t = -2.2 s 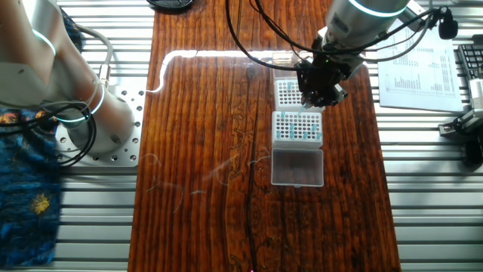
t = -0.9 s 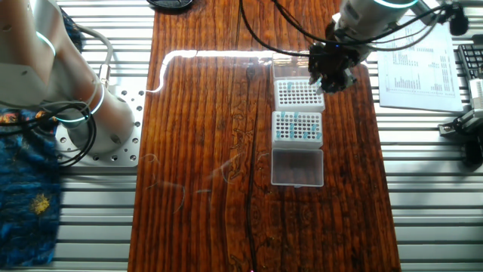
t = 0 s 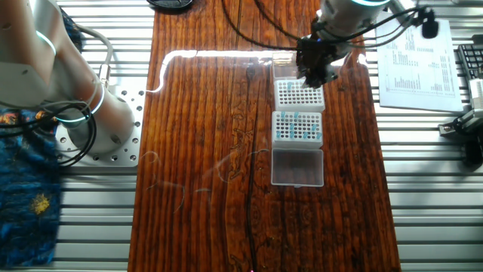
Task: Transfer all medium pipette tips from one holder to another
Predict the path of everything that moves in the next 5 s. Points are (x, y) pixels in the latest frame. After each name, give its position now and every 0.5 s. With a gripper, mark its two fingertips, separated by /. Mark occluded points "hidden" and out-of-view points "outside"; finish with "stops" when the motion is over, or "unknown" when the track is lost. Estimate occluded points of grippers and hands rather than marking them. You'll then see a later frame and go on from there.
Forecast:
blue pipette tip: (289, 88) (289, 88) (289, 88) (289, 88) (289, 88) (290, 88) (290, 86) (294, 80) (297, 74) (304, 83) (312, 97)
gripper: (299, 81)/(303, 87) (295, 81)/(299, 87) (293, 83)/(296, 89) (293, 83)/(296, 89) (292, 83)/(296, 90) (293, 85)/(295, 88) (294, 85)/(295, 87) (298, 80)/(299, 81) (303, 70)/(303, 71) (309, 78)/(310, 80) (318, 91)/(319, 93)

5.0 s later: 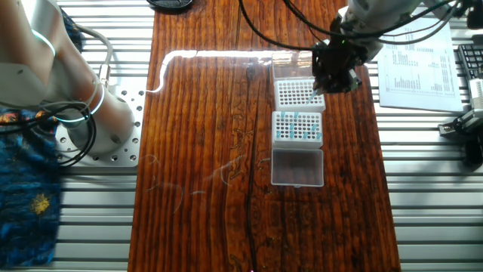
blue pipette tip: (312, 97) (313, 101) (313, 105) (312, 107) (312, 108) (312, 108) (311, 108) (310, 109) stops
gripper: (318, 92)/(320, 94) (319, 97)/(320, 99) (318, 100)/(319, 102) (318, 103)/(319, 104) (317, 104)/(318, 105) stops

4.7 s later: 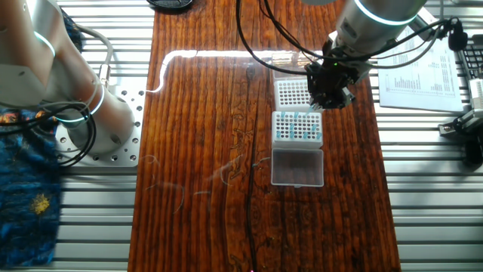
gripper: (315, 106)/(316, 107) (313, 105)/(317, 109) (317, 100)/(322, 106) (326, 90)/(330, 96) (329, 83)/(333, 89) (324, 77)/(327, 84) (321, 78)/(325, 84) (319, 79)/(323, 85) (320, 81)/(321, 83) (323, 75)/(324, 77) (329, 68)/(330, 70)

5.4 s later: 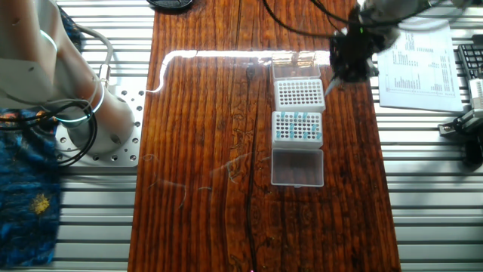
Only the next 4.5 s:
blue pipette tip: (331, 87) (326, 101) (326, 107) (325, 108) stops
gripper: (334, 85)/(335, 87) (328, 100)/(329, 101) (328, 104)/(329, 105) (327, 104)/(328, 106) (325, 106)/(327, 108) (323, 104)/(328, 110) (325, 105)/(327, 108) stops

